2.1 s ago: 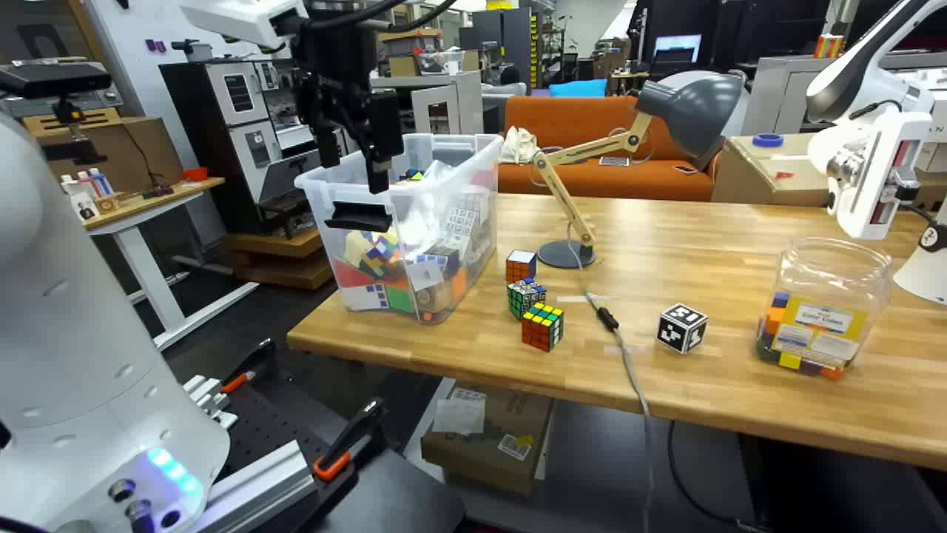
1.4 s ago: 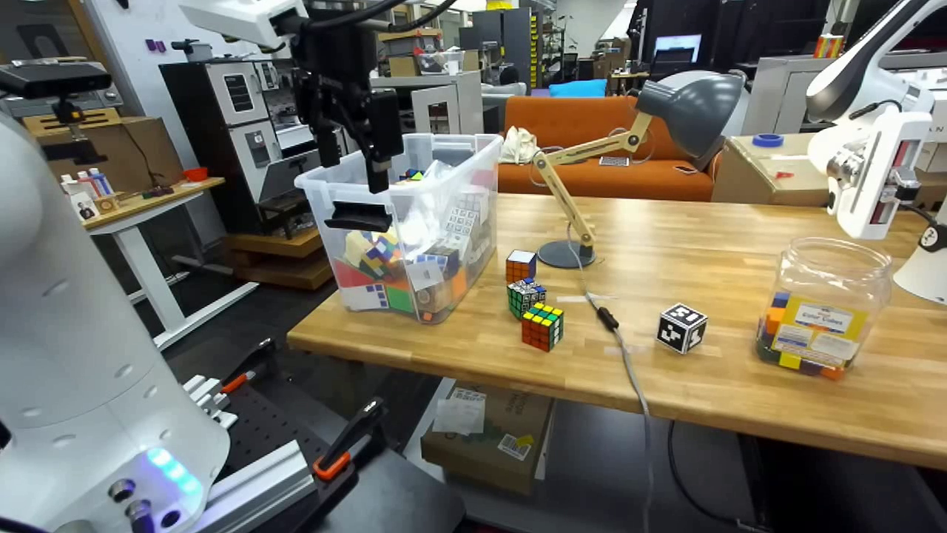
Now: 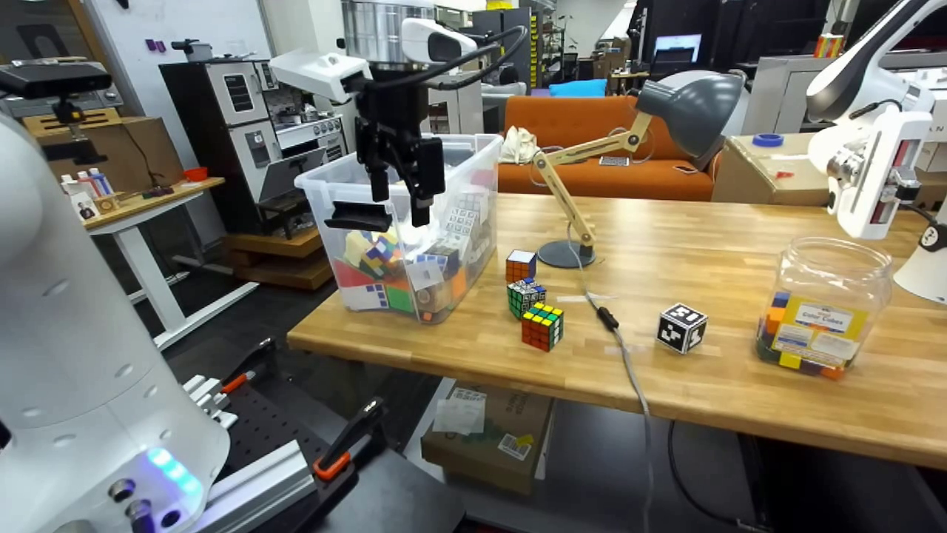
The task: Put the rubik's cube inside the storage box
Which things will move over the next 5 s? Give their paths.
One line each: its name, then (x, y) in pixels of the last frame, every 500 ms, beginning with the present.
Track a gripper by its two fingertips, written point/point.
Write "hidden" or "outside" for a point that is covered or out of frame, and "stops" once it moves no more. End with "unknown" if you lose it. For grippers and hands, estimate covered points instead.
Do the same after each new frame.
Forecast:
gripper: (421, 223)/(383, 201) (445, 211)/(414, 188) (497, 227)/(473, 204) (498, 224)/(475, 202) (509, 228)/(493, 204) (541, 255)/(538, 233) (543, 253)/(541, 232) (531, 264)/(535, 241) (534, 304)/(551, 285) (535, 303)/(553, 285) (530, 314)/(547, 296)

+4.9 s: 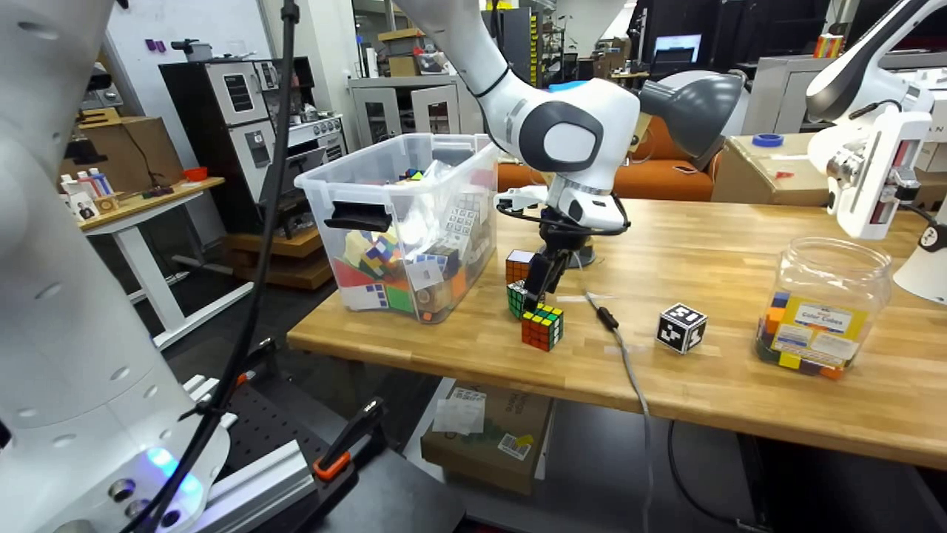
Rubik's cube with red side and yellow-green top: (542, 327) (542, 327) (542, 327) (544, 324) (535, 265) (525, 203) (506, 147) (434, 141) (386, 158) (397, 188) (407, 218)
gripper: (531, 311)/(548, 293) (537, 327)/(551, 309) (539, 340)/(552, 323) (545, 342)/(554, 330) (564, 311)/(572, 299) (577, 231)/(588, 216) (512, 158)/(519, 141) (437, 156)/(437, 139) (395, 178)/(390, 161) (411, 201)/(407, 185) (406, 224)/(401, 209)

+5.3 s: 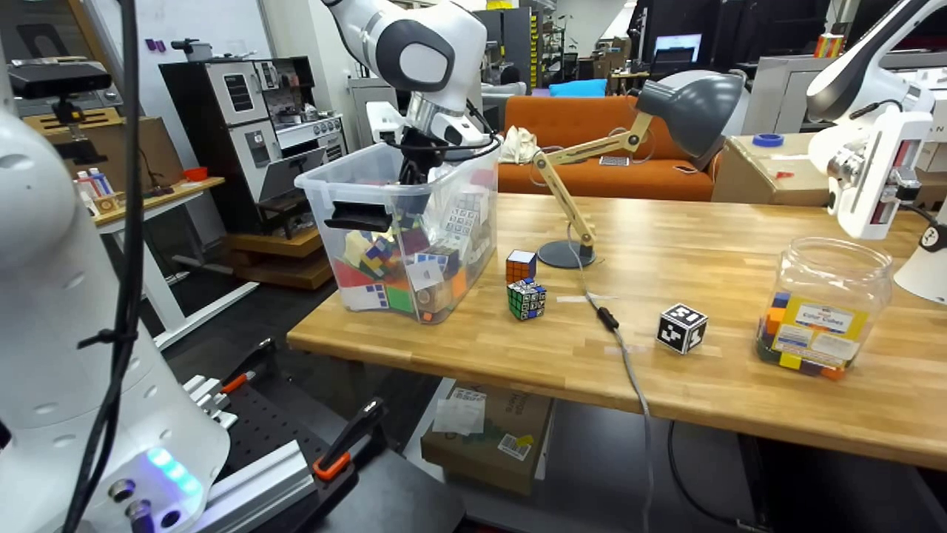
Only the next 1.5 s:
gripper: (407, 227)/(401, 210) (411, 207)/(402, 185) (415, 165)/(404, 137) (463, 175)/(469, 140)

